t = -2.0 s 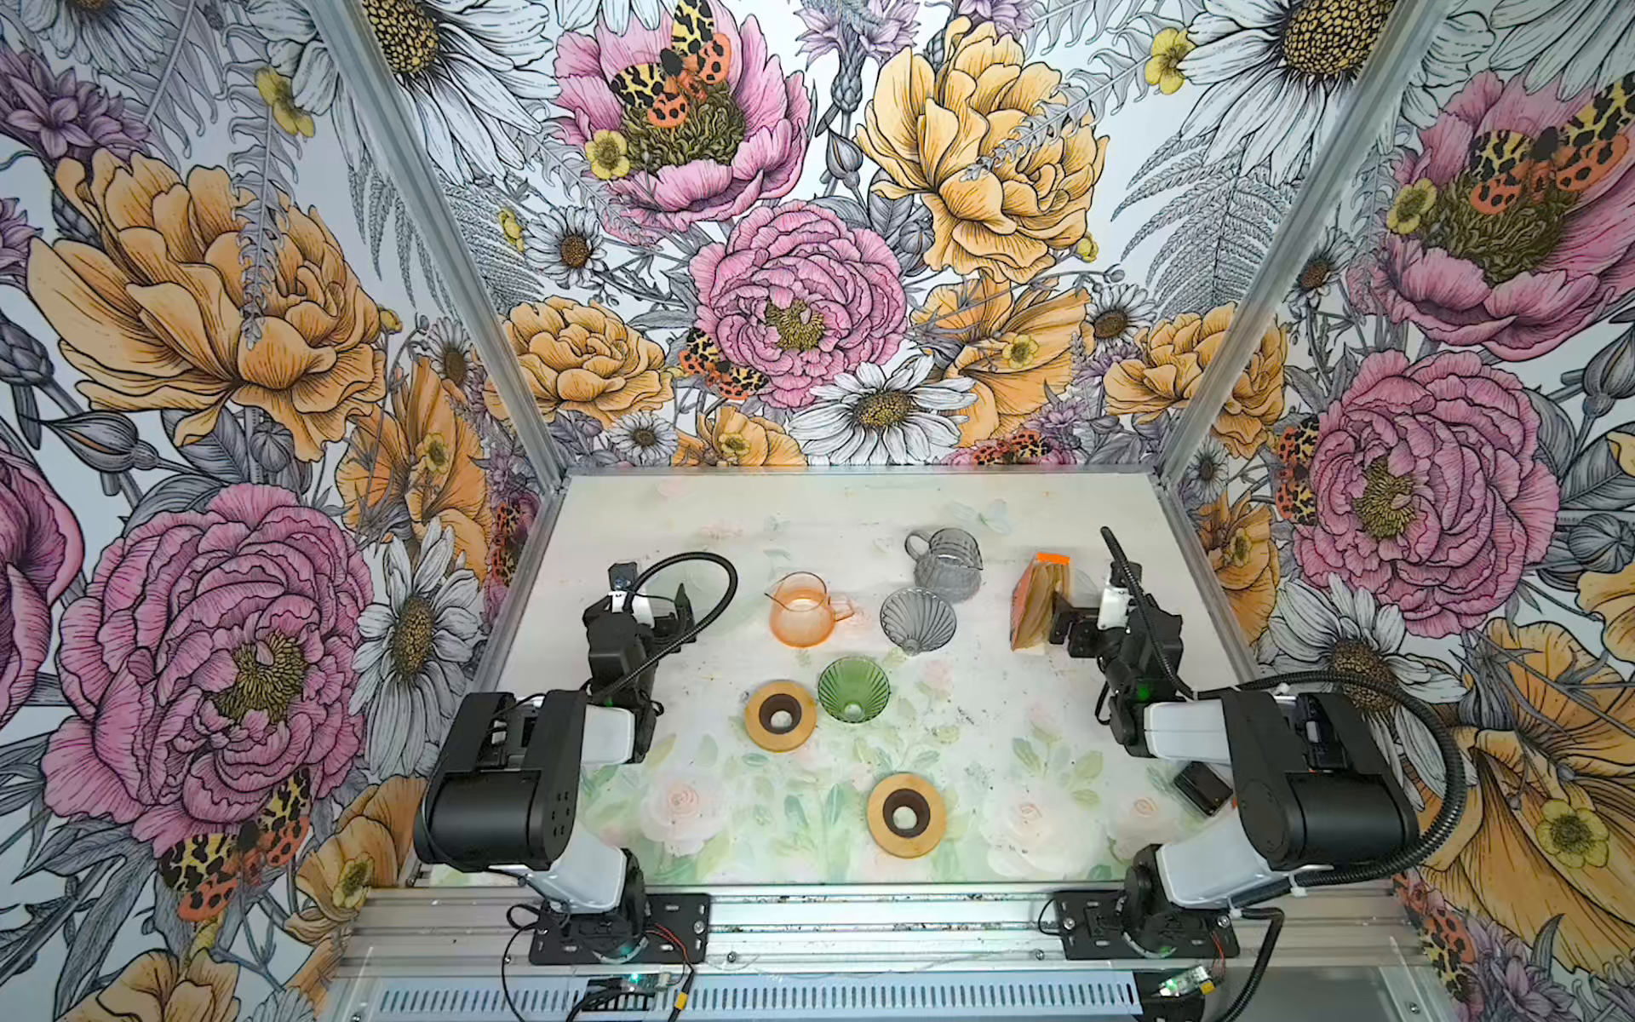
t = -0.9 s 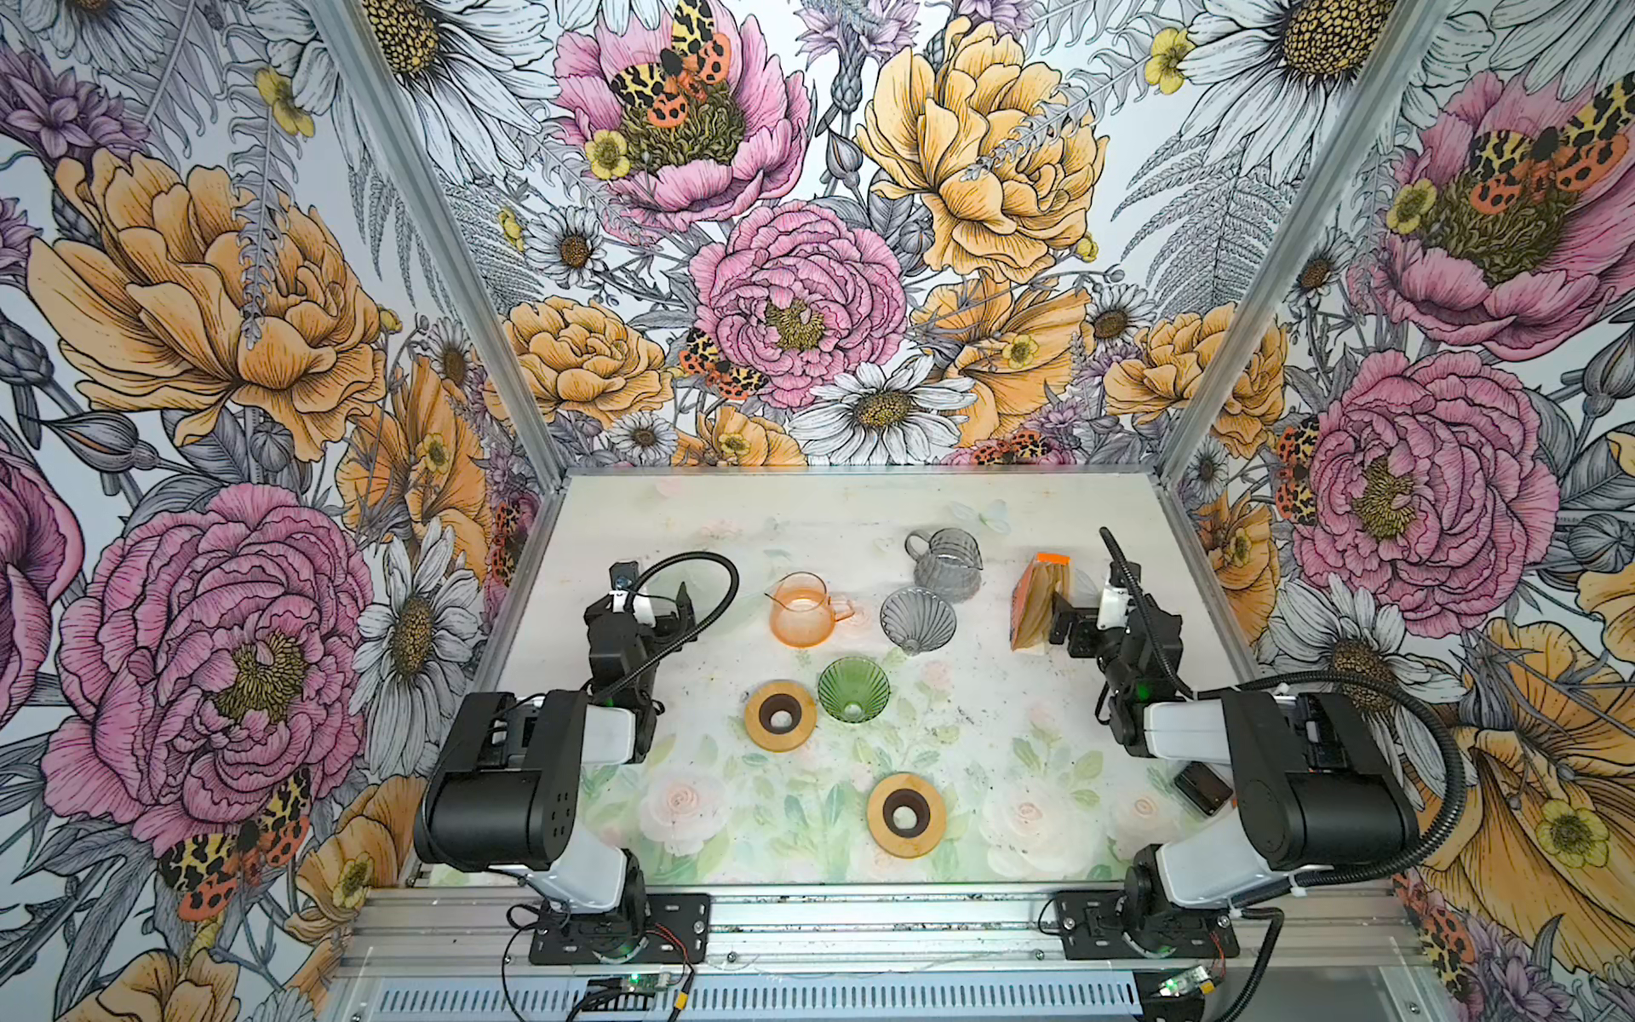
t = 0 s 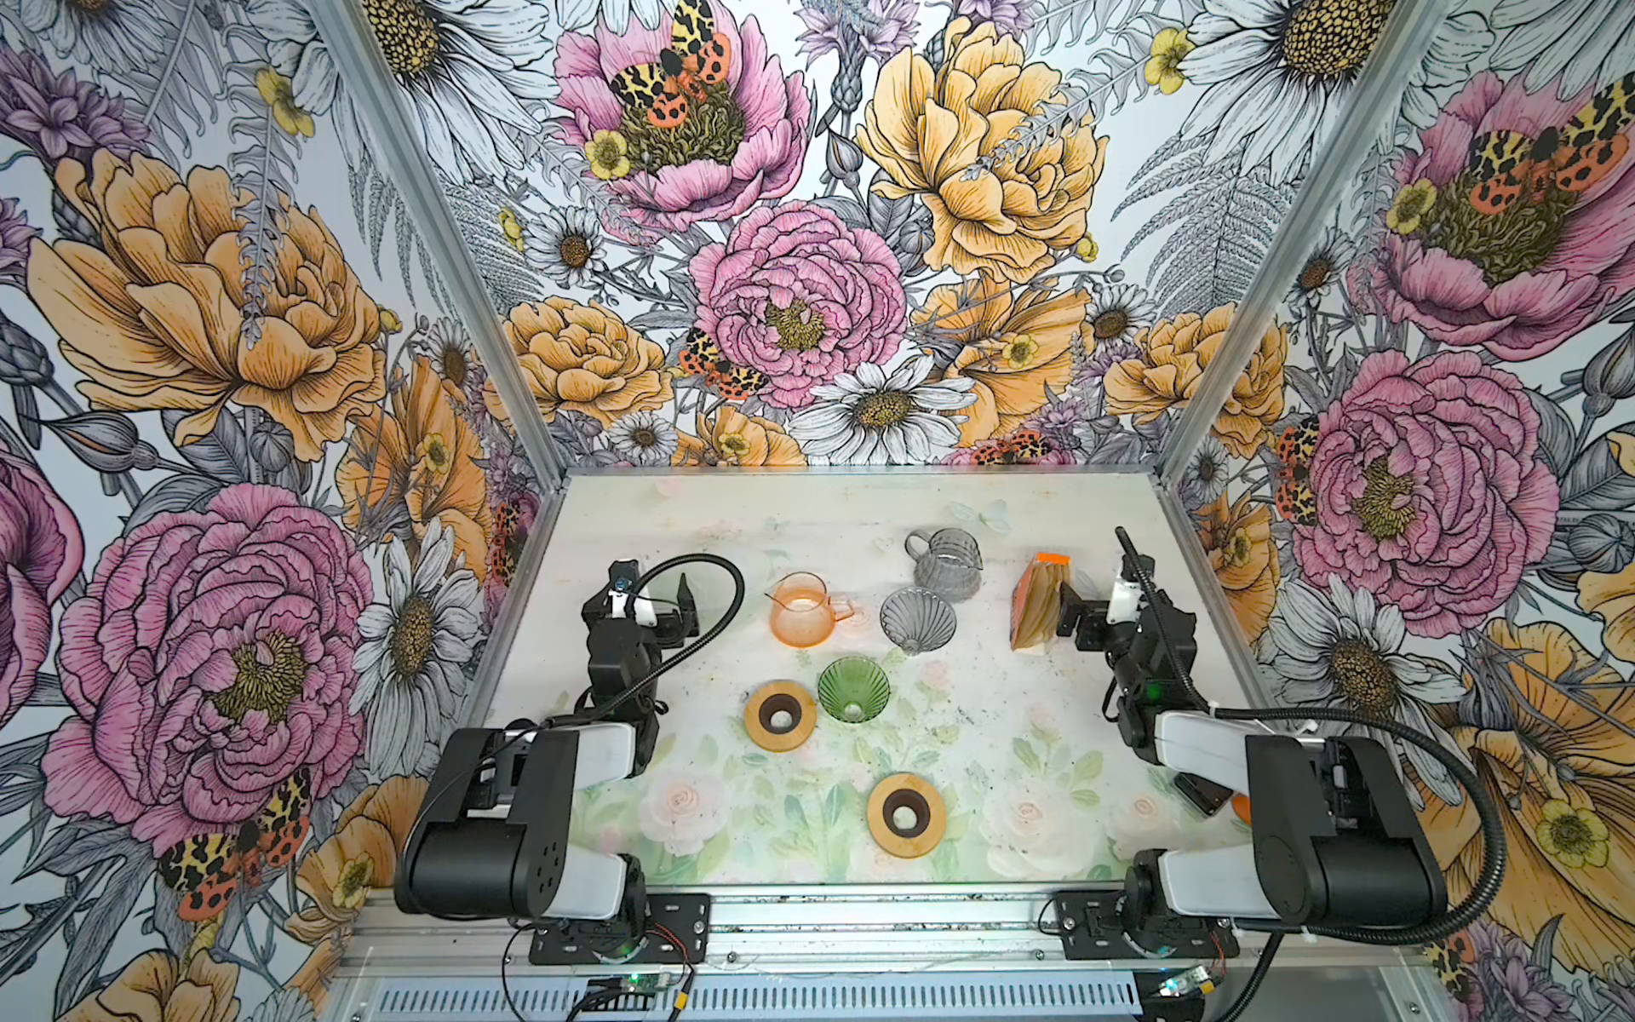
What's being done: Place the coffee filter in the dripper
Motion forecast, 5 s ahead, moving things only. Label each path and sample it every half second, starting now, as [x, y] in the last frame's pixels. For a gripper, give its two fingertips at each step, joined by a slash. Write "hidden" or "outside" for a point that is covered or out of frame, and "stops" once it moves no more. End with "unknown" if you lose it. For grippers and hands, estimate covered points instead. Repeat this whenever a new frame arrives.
robot's left gripper: [618, 581]/[685, 577] [649, 549]/[721, 545] [735, 594]/[797, 597] [752, 609]/[809, 609] [761, 616]/[815, 611] [766, 617]/[817, 607] [763, 624]/[812, 614] [769, 626]/[818, 619] stops
robot's right gripper: [1065, 584]/[1130, 587] [1053, 569]/[1119, 576] [997, 608]/[1049, 612] [982, 553]/[1022, 556] [982, 543]/[1008, 545] [977, 547]/[996, 549] [971, 550]/[986, 551] stops

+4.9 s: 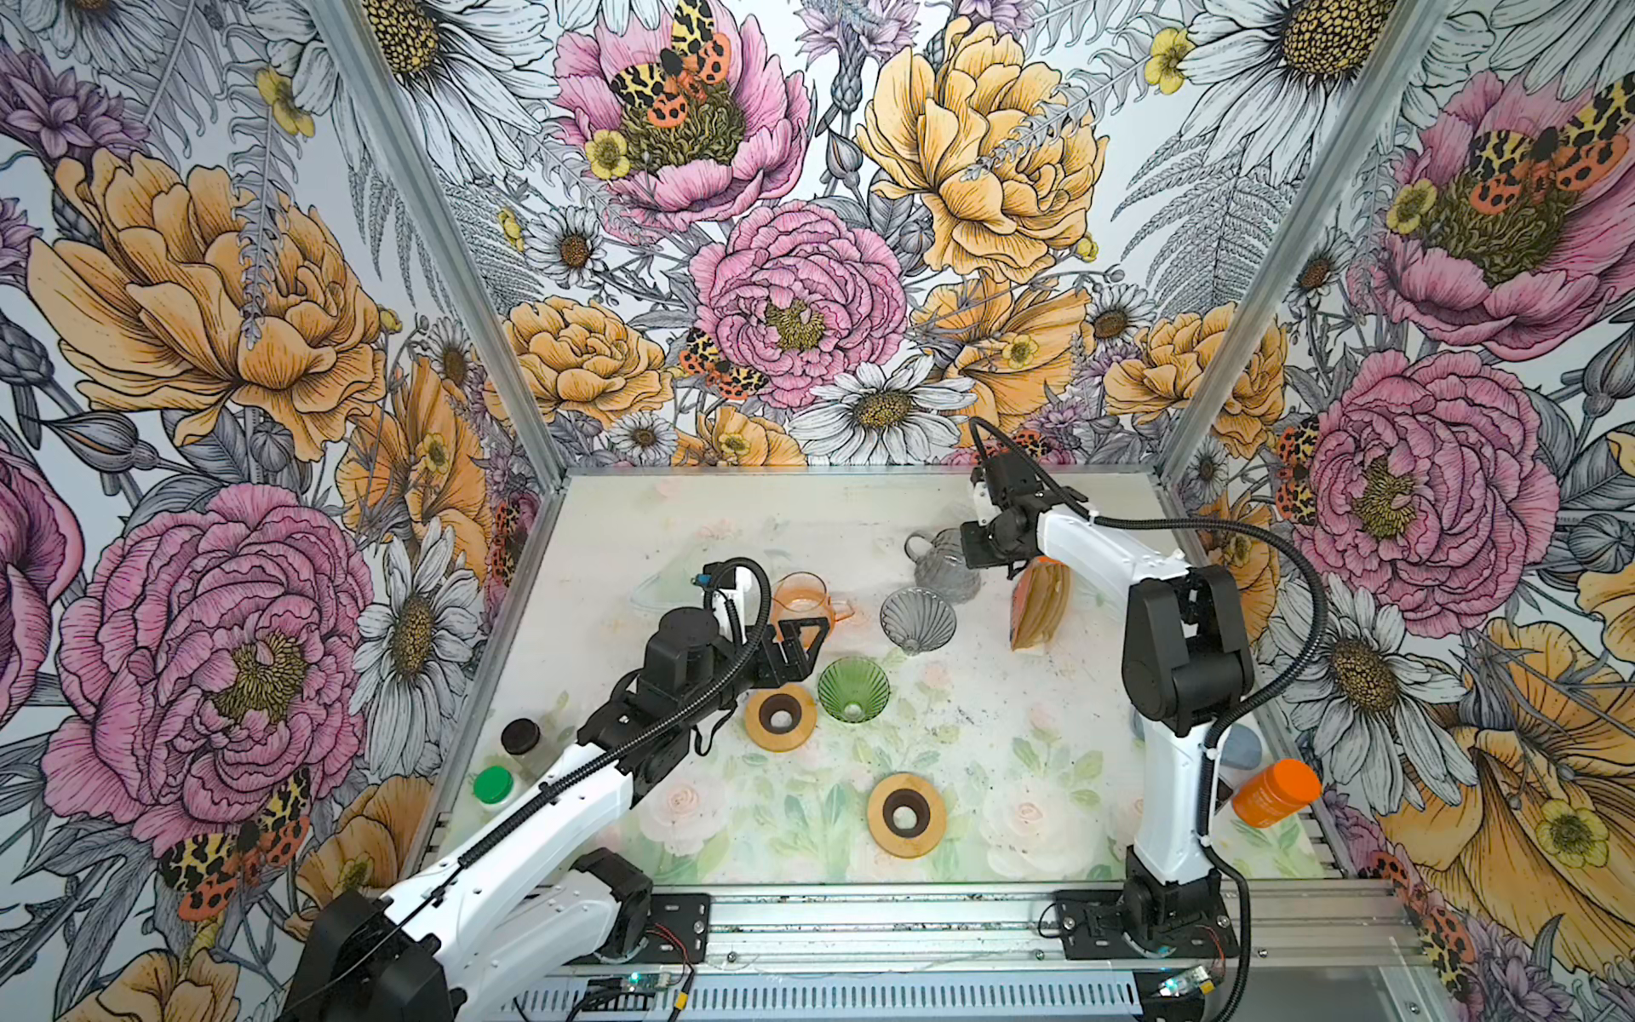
grey glass pitcher: [948, 565] [955, 555] [965, 551] [973, 576] [973, 620] [973, 665] [973, 703] [973, 716] stops
robot's left gripper: [777, 630]/[827, 625] [785, 631]/[836, 627] [787, 625]/[839, 621] [787, 625]/[840, 622] [792, 624]/[843, 624] [797, 629]/[848, 632] [804, 634]/[855, 639] stops
robot's right gripper: [975, 552]/[979, 552] [984, 538]/[988, 537] [998, 535]/[1002, 535] [1013, 556]/[1016, 556] [1010, 618]/[1013, 617] [1001, 658]/[1005, 658] [1006, 681]/[1010, 681] [1004, 693]/[1007, 693] stops

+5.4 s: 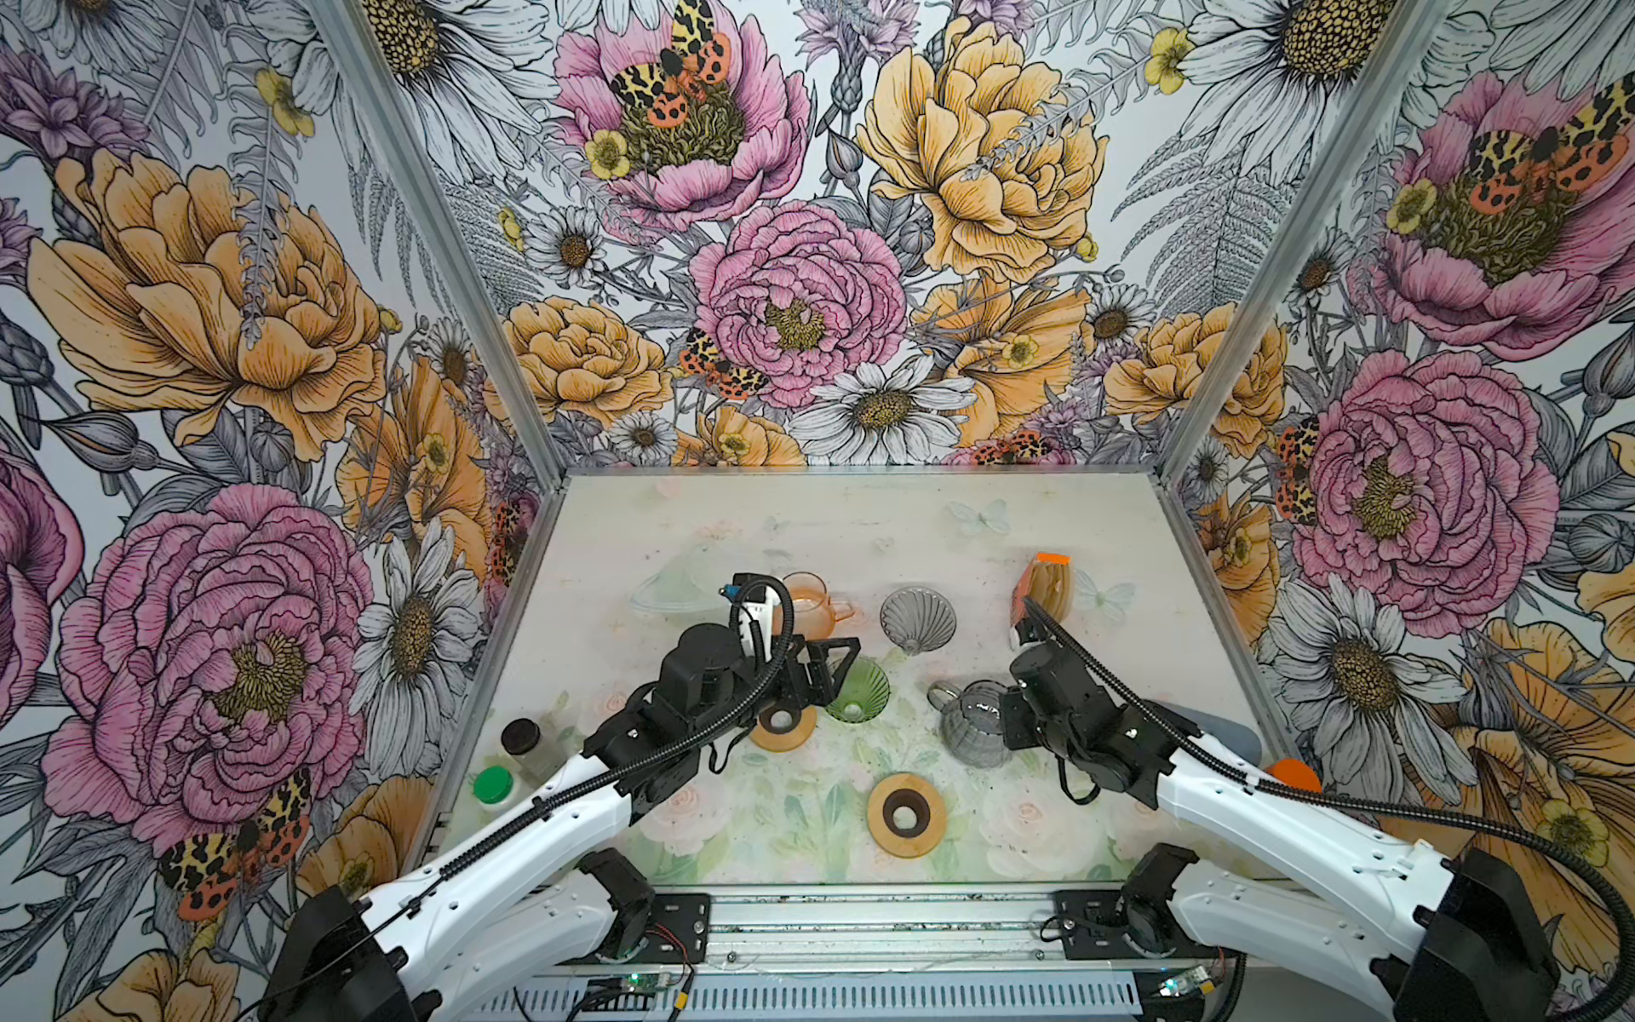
wooden ring holder: [904, 815] [904, 815] [904, 815] [904, 815] [905, 815] [910, 815] [912, 815] [914, 813] [918, 807] [930, 784] [961, 731]
robot's left gripper: [806, 641]/[858, 645] [811, 691]/[869, 695] [820, 750]/[880, 748] [827, 792]/[883, 784] [842, 813]/[895, 807] [859, 811]/[901, 802] [876, 815]/[907, 806] [888, 814]/[905, 809] [900, 806]/[907, 804] [902, 776]/[909, 774] [933, 713]/[938, 712]
robot's right gripper: [1006, 699]/[1020, 697] [984, 710]/[1007, 706] [940, 785]/[956, 776] [942, 808]/[955, 802] [940, 816]/[951, 812] [941, 817]/[950, 814] [939, 816]/[947, 813] [941, 816]/[949, 814] [942, 816]/[950, 814] [940, 767]/[956, 763] [978, 691]/[1020, 689]

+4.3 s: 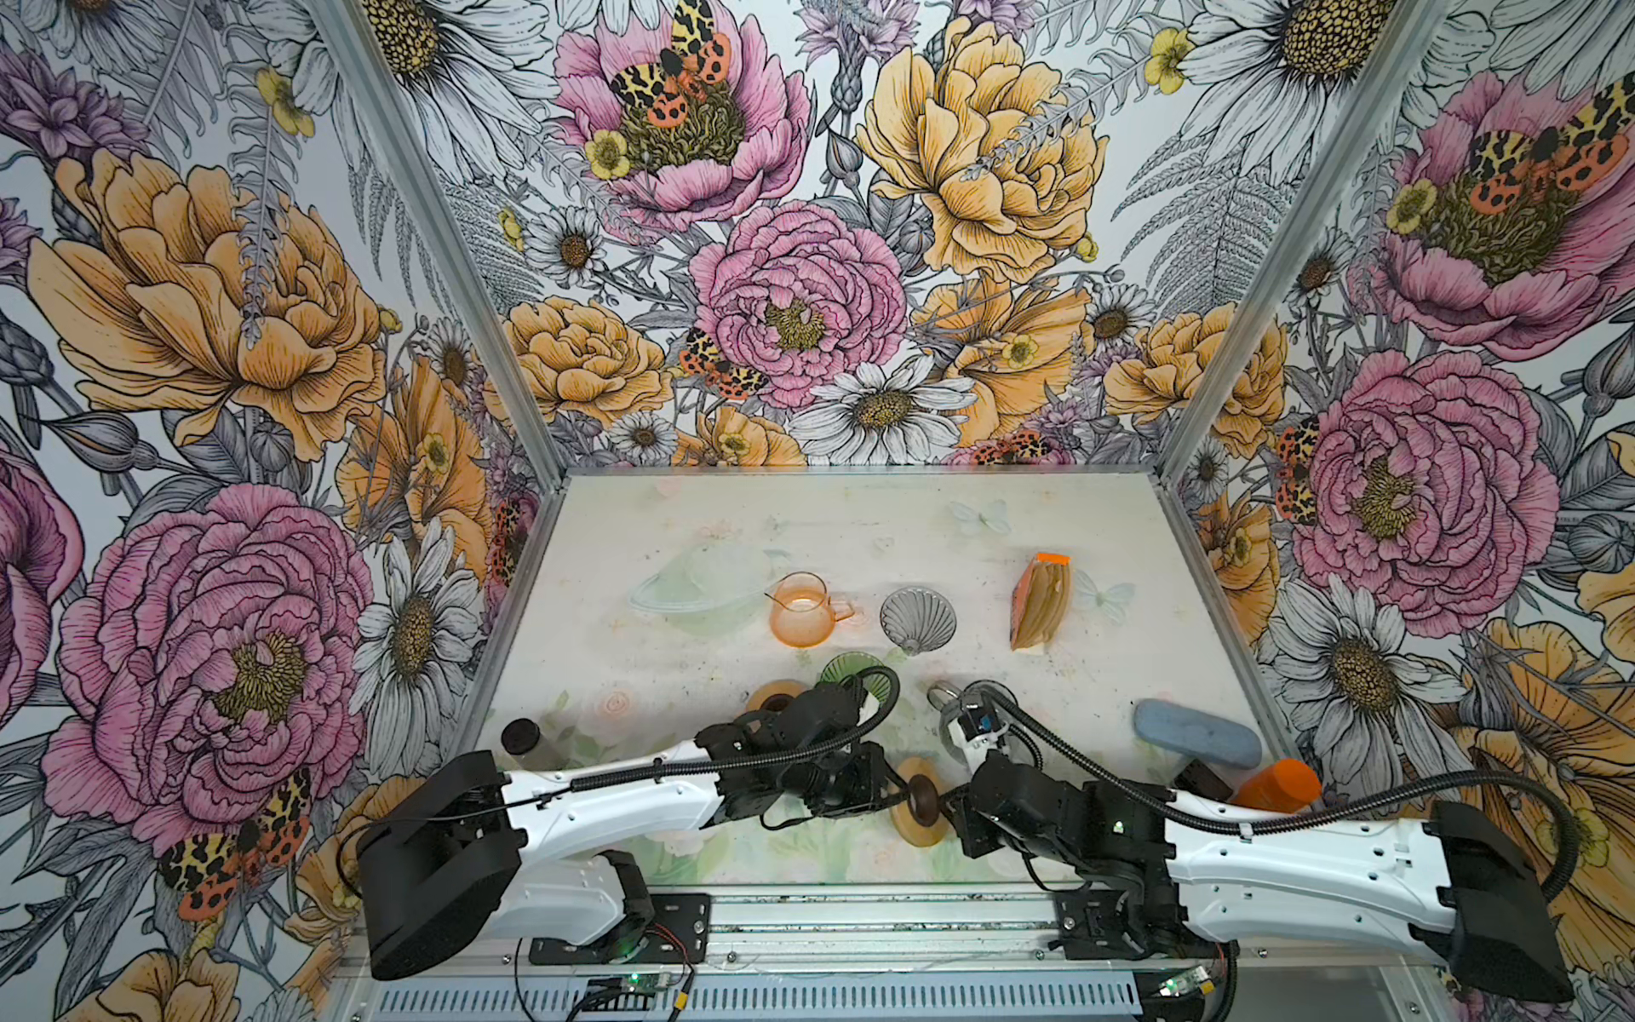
wooden ring holder: [920, 802] [950, 749] [981, 695] stops
robot's left gripper: [900, 796]/[908, 794] [916, 730]/[922, 728] [959, 695]/[964, 693] [976, 691]/[981, 688] [974, 699]/[979, 695] [974, 696]/[981, 691] [970, 695]/[979, 689] [956, 699]/[965, 692] [939, 702]/[951, 695] [919, 645]/[955, 642] [861, 625]/[910, 630]
robot's right gripper: [938, 802]/[950, 798] [968, 700]/[999, 696] [1004, 687]/[1049, 689] [1018, 693]/[1060, 701] [1018, 702]/[1060, 711] [1020, 702]/[1062, 713] [1023, 703]/[1060, 712] [1020, 699]/[1050, 708] [1024, 695]/[1051, 704] [1046, 655]/[1066, 660] [1063, 605]/[1078, 608]

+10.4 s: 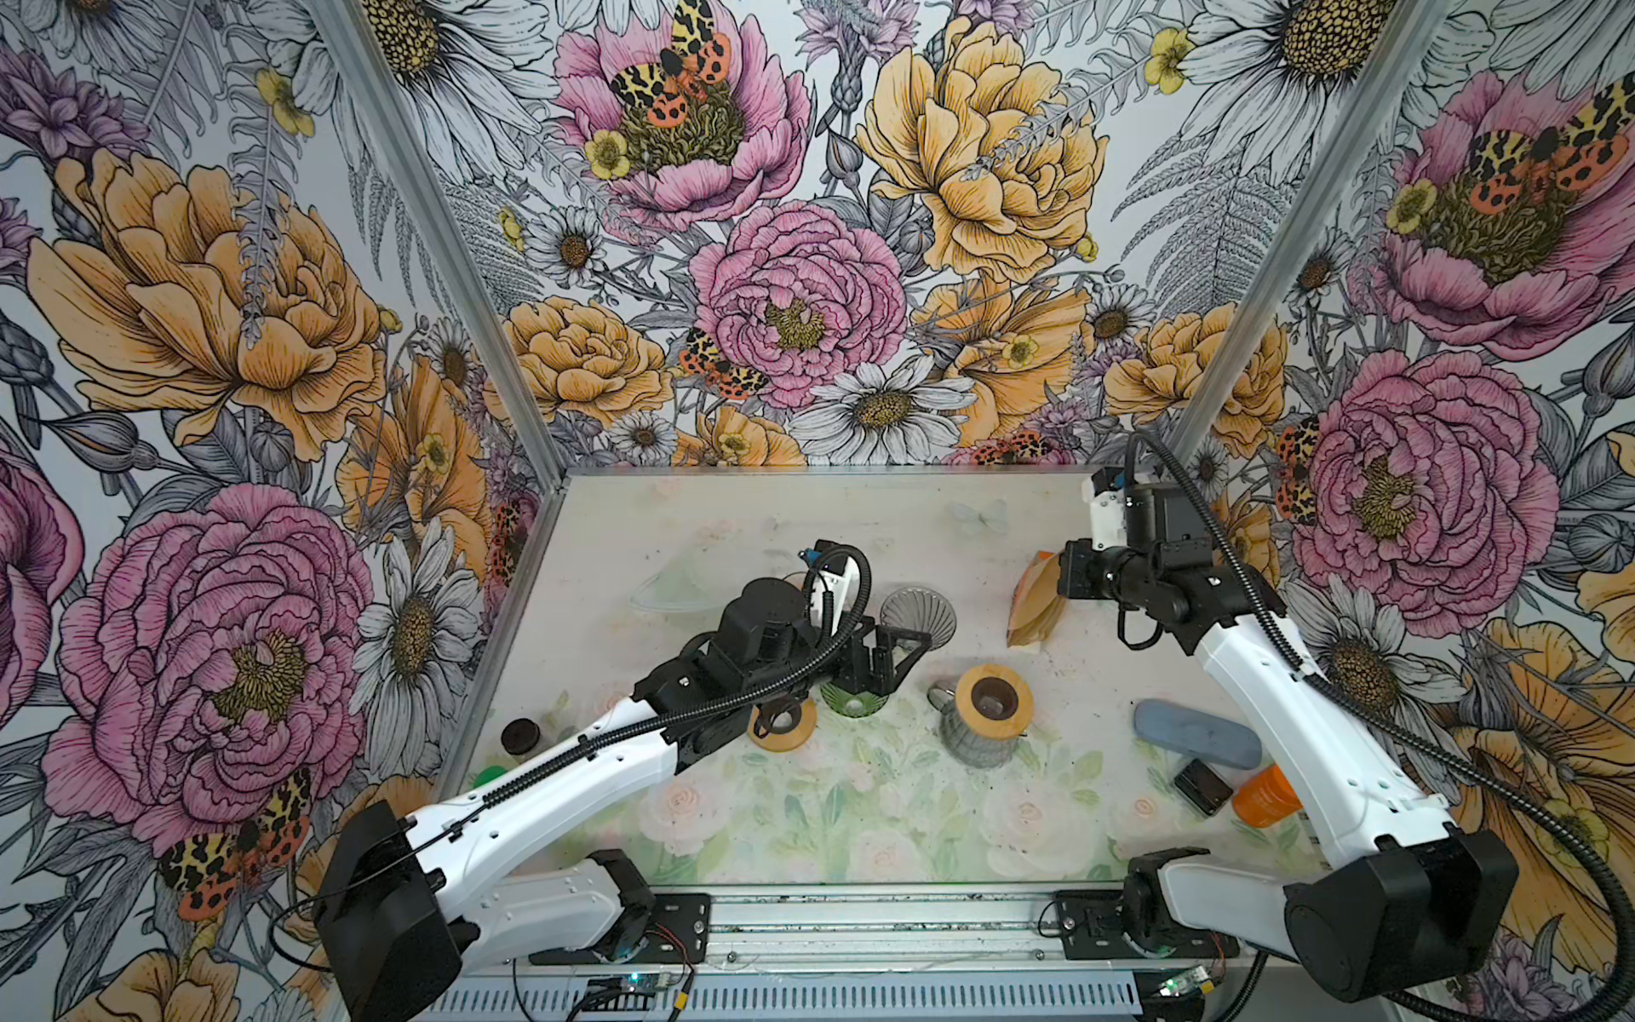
robot's left gripper: [876, 624]/[929, 642] [871, 626]/[925, 643] [861, 630]/[917, 645] [817, 635]/[876, 640] [792, 647]/[852, 646] [816, 622]/[874, 613] [861, 613]/[898, 603] [872, 620]/[898, 612] [884, 619]/[899, 614] [892, 615]/[897, 613] [896, 606]/[899, 605]
robot's right gripper: [1064, 560]/[1065, 560] [1064, 560]/[1066, 560] [1055, 561]/[1057, 562] [1050, 559]/[1067, 561] [1050, 544]/[1115, 561] [1039, 558]/[1097, 578] [1005, 589]/[1055, 602] [999, 599]/[1044, 610] [997, 602]/[1043, 613] [997, 608]/[1044, 619] [1003, 619]/[1049, 630]

